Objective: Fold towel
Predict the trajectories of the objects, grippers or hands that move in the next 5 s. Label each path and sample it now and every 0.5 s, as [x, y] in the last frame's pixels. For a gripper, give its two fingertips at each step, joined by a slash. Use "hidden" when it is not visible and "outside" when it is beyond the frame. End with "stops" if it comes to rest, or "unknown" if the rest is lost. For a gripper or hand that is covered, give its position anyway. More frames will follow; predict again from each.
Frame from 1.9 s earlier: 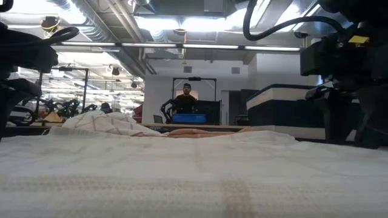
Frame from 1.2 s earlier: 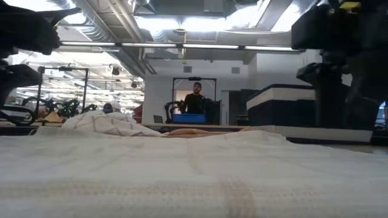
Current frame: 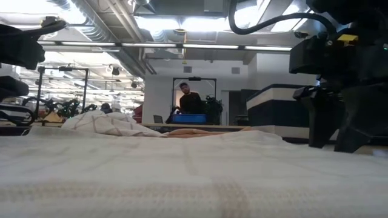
cream towel with beige stripes: [189, 170] [187, 151] [186, 131] [178, 103] [190, 75] [194, 106] [194, 128] [194, 147] stops
robot's left gripper: outside outside outside [53, 17]/[53, 17] outside outside [43, 92]/[43, 92] [45, 88]/[40, 92] [56, 119]/[45, 119] [33, 121]/[19, 118] [172, 83]/[172, 79]
robot's right gripper: [340, 151]/[315, 145] [322, 157]/[320, 156] [324, 100]/[324, 100] [297, 34]/[297, 34] outside outside [338, 103]/[337, 103] [364, 101]/[350, 96] [308, 93]/[292, 97] [352, 138]/[330, 137] [303, 97]/[291, 102]

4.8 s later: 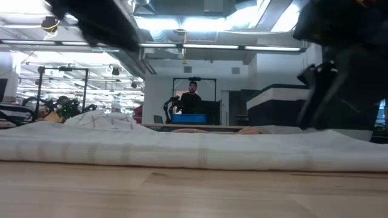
cream towel with beige stripes: [195, 149] [195, 149] [195, 149] [195, 149] [195, 149] [195, 147] [202, 145] [214, 134] [215, 132] [213, 133] [210, 134]
robot's left gripper: [142, 50]/[139, 40] [178, 120]/[176, 120] [171, 126]/[168, 126] [171, 126]/[168, 126] [171, 125]/[168, 125] [171, 125]/[168, 126] [167, 147]/[164, 150] [172, 149]/[170, 151] [164, 121]/[162, 120] [178, 149]/[178, 150] [189, 131]/[190, 130]
robot's right gripper: [314, 109]/[300, 111] [363, 82]/[338, 99] [385, 103]/outside [371, 128]/[382, 151] [341, 130]/[354, 154] [317, 137]/[322, 146] [333, 131]/[333, 132] [293, 51]/[294, 53] [269, 44]/[269, 46] [284, 35]/[285, 37] [235, 33]/[236, 36]

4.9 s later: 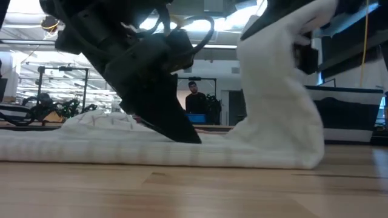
cream towel with beige stripes: [211, 133] [205, 133] [191, 132] [175, 132] [171, 131] [161, 132] [139, 138] [129, 141] [123, 142] [117, 143] [118, 143]
robot's left gripper: [193, 142]/[195, 140] [128, 149]/[121, 153] [156, 149]/[152, 151] [108, 110]/[98, 106] [107, 150]/[100, 154] [103, 150]/[94, 155] [67, 95]/[54, 88] [135, 53]/[130, 44] [79, 145]/[74, 147] [32, 101]/[24, 93] [63, 96]/[60, 89]
robot's right gripper: [241, 26]/[242, 29] [230, 33]/[231, 36] [196, 43]/[197, 46] [178, 51]/[179, 55] [155, 55]/[157, 59] [155, 67]/[159, 74] [149, 57]/[160, 78] [157, 26]/[163, 49] [181, 122]/[183, 124] [182, 135]/[184, 135] [182, 128]/[183, 128]

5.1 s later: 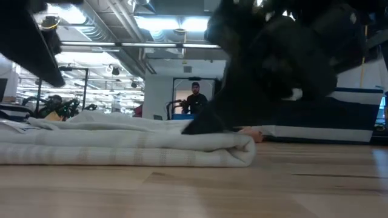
cream towel with beige stripes: [119, 143] [119, 143] [118, 143] [111, 140] [103, 141] [102, 142] [104, 142] [106, 142] [105, 143] [182, 149] [242, 148]
robot's left gripper: [62, 85]/[52, 74] [73, 122]/[56, 124] [65, 126]/[48, 129] [54, 100]/[54, 100] outside outside [94, 92]/[92, 95] [27, 138]/[22, 142] [83, 67]/[82, 64] [80, 81]/[79, 79] [81, 81]/[81, 79]
robot's right gripper: [183, 115]/[182, 116] [186, 111]/[185, 112] [189, 120]/[188, 119] [188, 120]/[187, 119] [188, 118]/[187, 118] [186, 98]/[185, 101] [157, 119]/[162, 119] [168, 134]/[171, 131] [83, 51]/[99, 61] [198, 133]/[189, 126] [240, 67]/[236, 68]

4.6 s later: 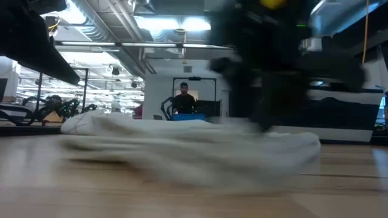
cream towel with beige stripes: [201, 150] [253, 147] [304, 144] [331, 142] [342, 141] [353, 140] stops
white towel with red checks: [107, 125] [107, 125] [107, 125] [107, 125] [107, 125] [107, 125] [107, 125] [107, 125] [107, 125] [115, 123] [133, 94]
robot's left gripper: [79, 81]/[78, 79] [82, 80]/[81, 78] [82, 80]/[81, 78] [81, 80]/[81, 78] [81, 81]/[81, 78] [115, 36]/[116, 30] [133, 84]/[142, 86] [141, 119]/[147, 125] [133, 130]/[136, 134] [133, 108]/[133, 108] [147, 38]/[147, 38]
robot's right gripper: [249, 128]/[232, 121] [236, 76]/[234, 76] [270, 137]/[272, 134] [346, 139]/[342, 129] [378, 129]/[369, 119] [285, 47]/[277, 53] [316, 133]/[299, 124] [313, 136]/[295, 125] [311, 135]/[294, 124] [309, 134]/[292, 123] [278, 46]/[270, 42]

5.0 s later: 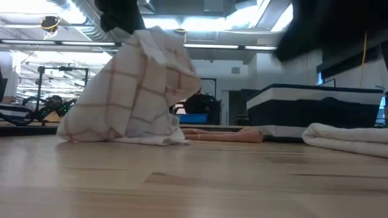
white towel with red checks: [133, 94] [150, 85] [160, 81] [164, 80] [168, 79] [168, 82] [209, 102] [241, 115] [232, 114] [205, 113] [206, 114]
robot's left gripper: [147, 38]/[147, 38] [168, 15]/[168, 14] [175, 4]/[175, 2] outside outside outside [155, 38]/[157, 29] [211, 62]/[218, 48] [151, 135]/[151, 141] [160, 66]/[165, 59] [220, 114]/[231, 107]
robot's right gripper: [278, 46]/[270, 42] outside [200, 0]/[205, 0] outside outside outside outside [260, 20]/[260, 20] stops

